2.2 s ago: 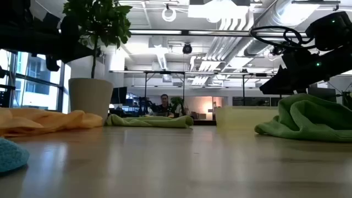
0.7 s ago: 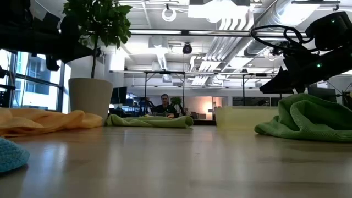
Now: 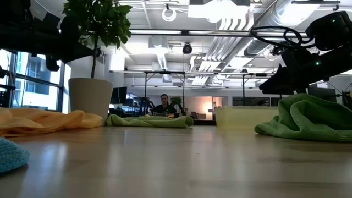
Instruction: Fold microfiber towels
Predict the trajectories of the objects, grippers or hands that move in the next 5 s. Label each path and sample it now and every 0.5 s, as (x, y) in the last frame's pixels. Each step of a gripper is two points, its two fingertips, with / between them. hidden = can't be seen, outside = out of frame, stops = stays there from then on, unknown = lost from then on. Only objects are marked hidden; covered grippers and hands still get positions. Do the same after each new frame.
green microfiber towel: (312, 120) (312, 120) (312, 120) (312, 120) (312, 120) (312, 121) (301, 119) (248, 102) (205, 80) (184, 73) (180, 84)
robot's left gripper: (92, 45)/(92, 45) (92, 45)/(92, 45) (92, 45)/(92, 45) (92, 45)/(92, 45) (92, 45)/(92, 45) (92, 48)/(92, 48) (93, 47)/(93, 47) (96, 37)/(96, 37) (97, 34)/(97, 34) (95, 11)/(95, 9) (95, 10)/(92, 3)
robot's right gripper: (259, 88)/(262, 92) (256, 79)/(260, 85) (250, 54)/(253, 59) (267, 69)/(273, 74) (294, 89)/(303, 93) (290, 105)/(297, 107) (281, 104)/(282, 104) (223, 50)/(223, 50) (198, 6)/(198, 6) (184, 3)/(184, 3) (161, 28)/(161, 28)

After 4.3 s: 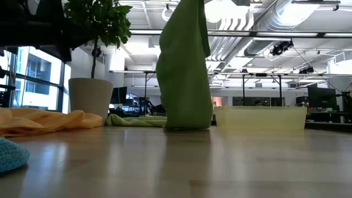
green microfiber towel: (185, 69) (182, 80) (178, 91) (177, 89) (177, 88) (178, 86) (178, 88) (178, 90) (160, 108) (149, 117) (143, 120)
robot's left gripper: (97, 24)/(97, 24) (95, 10)/(92, 3) (99, 5)/outside (132, 16)/(129, 9) (160, 17)/(157, 11) (159, 25)/(153, 16) (157, 36)/(152, 28) (152, 41)/(152, 40) (123, 76)/(123, 76) (97, 86)/(97, 86) (80, 86)/(80, 86)
robot's right gripper: outside (170, 19)/(170, 19) (157, 28)/(157, 28) (156, 25)/(156, 25) (157, 22)/(157, 22) (161, 30)/(161, 30) (163, 34)/(163, 34) (163, 34)/(163, 34) (181, 75)/(179, 75) (173, 97)/(174, 97) (150, 119)/(151, 117)

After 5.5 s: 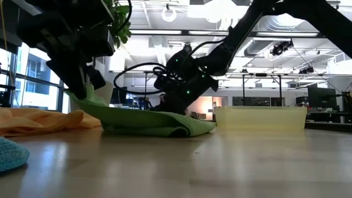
green microfiber towel: (143, 120) (143, 121) (143, 121) (144, 121) (156, 116) (175, 97) (167, 72) (168, 68) (169, 64) (170, 65) (170, 89)
robot's left gripper: (82, 89)/(82, 89) (83, 90)/(83, 90) (83, 90)/(83, 90) (89, 93)/(89, 93) (105, 95)/(105, 95) (132, 43)/(132, 43) (141, 13)/(141, 13) outside outside (137, 0)/(137, 0) (132, 43)/(132, 43)
robot's right gripper: (146, 128)/(147, 128) (146, 127)/(147, 128) (151, 131)/(151, 131) (153, 133)/(153, 133) (182, 114)/(182, 114) (204, 69)/(204, 69) (208, 36)/(208, 36) (212, 10)/(212, 10) (212, 22)/(212, 22) (212, 15)/(212, 14) (219, 48)/(219, 48)

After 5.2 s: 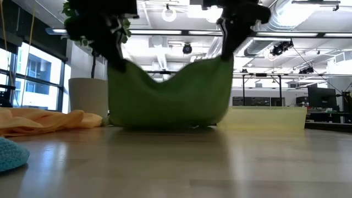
green microfiber towel: (169, 99) (169, 103) (178, 101) (178, 83) (178, 63) (166, 81) (152, 108) (146, 123) (154, 124) (169, 119) (173, 108)
robot's left gripper: (121, 65)/(121, 65) (87, 73)/(87, 73) (134, 60)/(134, 61) (143, 21)/(143, 21) outside outside (132, 36)/(132, 36) (142, 80)/(142, 80) (149, 84)/(149, 84) (149, 84)/(149, 84) (149, 58)/(149, 58)
robot's right gripper: (225, 62)/(225, 62) (250, 65)/(250, 65) (224, 66)/(224, 66) (215, 32)/(215, 32) outside (218, 1)/(218, 1) (188, 83)/(188, 83) (190, 115)/(190, 115) (184, 128)/(184, 128) (191, 121)/(191, 121) (207, 79)/(207, 79)

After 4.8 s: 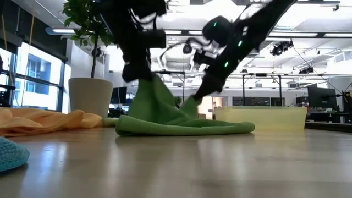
green microfiber towel: (172, 116) (174, 95) (176, 91) (177, 92) (179, 92) (177, 101) (174, 76) (172, 59) (170, 56) (167, 58) (168, 60)
robot's left gripper: (150, 73)/(150, 73) (146, 35)/(146, 35) (144, 17)/(144, 17) (136, 28)/(136, 28) (132, 48)/(132, 48) (124, 67)/(124, 67) (138, 21)/(138, 22) outside outside outside outside
robot's right gripper: (196, 97)/(196, 97) (215, 52)/(215, 52) (215, 20)/(215, 20) (224, 40)/(224, 40) (239, 63)/(239, 63) (244, 81)/(244, 81) (215, 33)/(215, 33) outside outside outside outside

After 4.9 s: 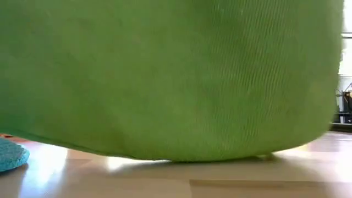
green microfiber towel: (165, 61) (179, 56) (179, 53) (177, 59) (180, 92) (185, 102) (188, 107) (193, 117) (197, 124) (197, 124) (193, 127)
robot's left gripper: outside outside outside outside outside (126, 12)/(126, 12) (126, 53)/(126, 53) (133, 74)/(133, 74) (136, 88)/(136, 88) (133, 89)/(133, 89) (124, 95)/(124, 95)
robot's right gripper: outside outside outside outside outside (236, 13)/(236, 13) (239, 73)/(239, 73) (268, 105)/(268, 105) (284, 106)/(284, 106) (295, 109)/(295, 108) (320, 113)/(308, 114)

